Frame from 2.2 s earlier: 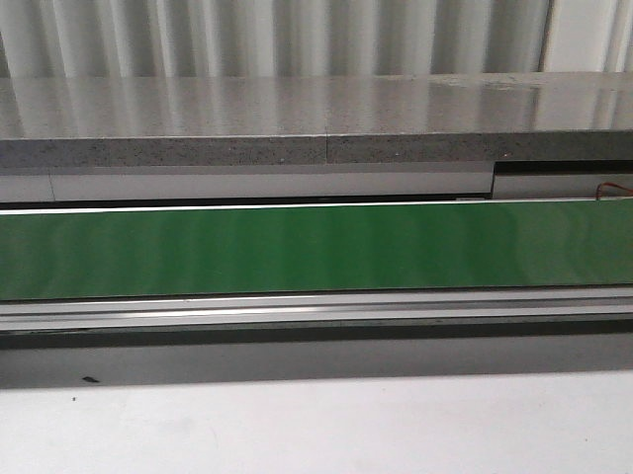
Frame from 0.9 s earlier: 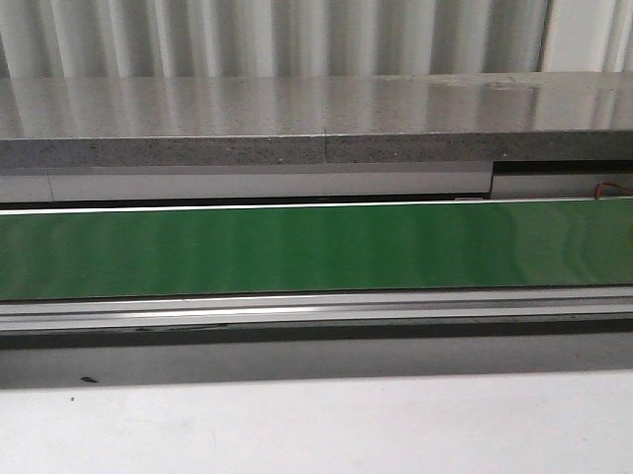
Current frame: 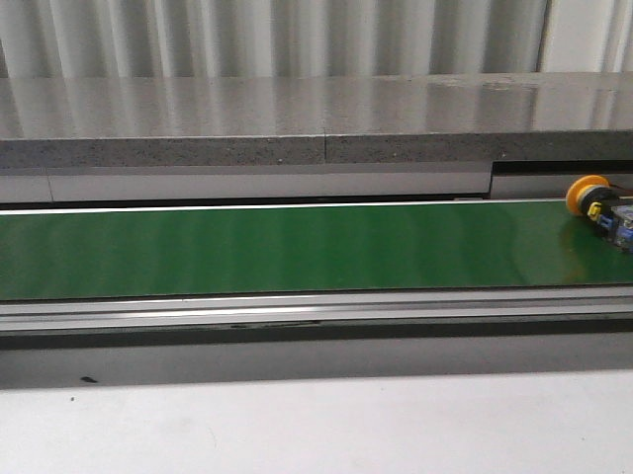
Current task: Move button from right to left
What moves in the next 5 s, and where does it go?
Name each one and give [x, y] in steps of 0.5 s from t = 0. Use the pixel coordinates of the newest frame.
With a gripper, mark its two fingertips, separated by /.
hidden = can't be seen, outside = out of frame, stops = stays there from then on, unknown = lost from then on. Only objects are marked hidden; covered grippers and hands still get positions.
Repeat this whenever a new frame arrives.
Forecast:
yellow-capped push button switch: [614, 215] [571, 216] [527, 218] [485, 220] [441, 221] [397, 222] [353, 222] [312, 223] [267, 224] [222, 226] [196, 218]
robot's left gripper: outside outside outside outside outside outside outside [24, 184]/[99, 148] [189, 221]/[260, 189] [177, 255]/[248, 237] [180, 275]/[227, 265]

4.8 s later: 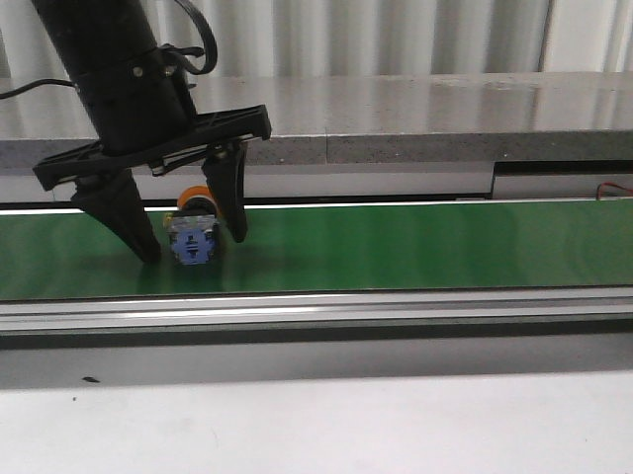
yellow-capped push button switch: [195, 227] [197, 204] hidden hidden hidden hidden hidden hidden hidden hidden hidden
robot's left gripper: [170, 278]/[240, 264] [184, 247]/[222, 240] [46, 196]/[86, 194] outside outside outside outside outside outside outside outside

